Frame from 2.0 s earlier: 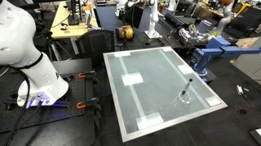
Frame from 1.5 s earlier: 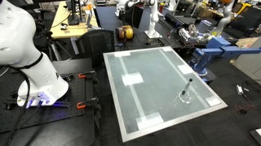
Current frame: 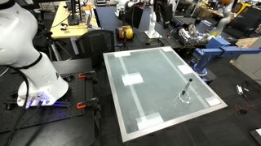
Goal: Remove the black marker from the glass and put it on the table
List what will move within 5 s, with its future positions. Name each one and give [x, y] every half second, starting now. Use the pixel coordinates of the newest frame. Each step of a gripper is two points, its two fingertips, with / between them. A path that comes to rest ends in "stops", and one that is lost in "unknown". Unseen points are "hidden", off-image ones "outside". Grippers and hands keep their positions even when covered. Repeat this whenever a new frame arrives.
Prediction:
gripper: [167, 28]/[159, 21] [184, 41]/[178, 36] [191, 47]/[189, 41] [188, 49]/[187, 43] [187, 53]/[190, 46] [183, 62]/[190, 54] [182, 70]/[191, 63] [180, 76]/[190, 71] [181, 79]/[191, 74] [182, 80]/[193, 75] [184, 81]/[194, 77]

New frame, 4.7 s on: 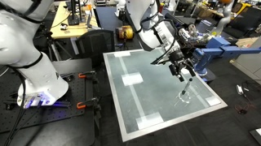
black marker: [187, 87] [187, 87] [187, 87] [187, 85] [190, 80] [193, 75] [187, 65] [173, 57] [159, 50] [153, 52] [151, 57]
gripper: [183, 81]/[193, 76] [184, 82]/[194, 77] [188, 83]/[193, 80] [190, 83]/[192, 82] [192, 80]/[194, 79] [197, 70]/[199, 69] [194, 54]/[197, 53] [181, 44]/[183, 42] [166, 45]/[167, 44] [160, 49]/[161, 47] [158, 55]/[159, 53]

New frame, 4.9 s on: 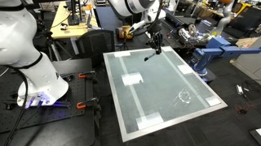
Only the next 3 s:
black marker: [151, 56] [148, 60] [148, 62] [147, 64] [146, 67] [146, 70] [145, 72]
gripper: [159, 53]/[160, 52] [155, 60]/[156, 58] [154, 61]/[156, 60] [152, 65]/[154, 64] [150, 70]/[152, 69] [150, 69]/[157, 66] [153, 60]/[161, 55]

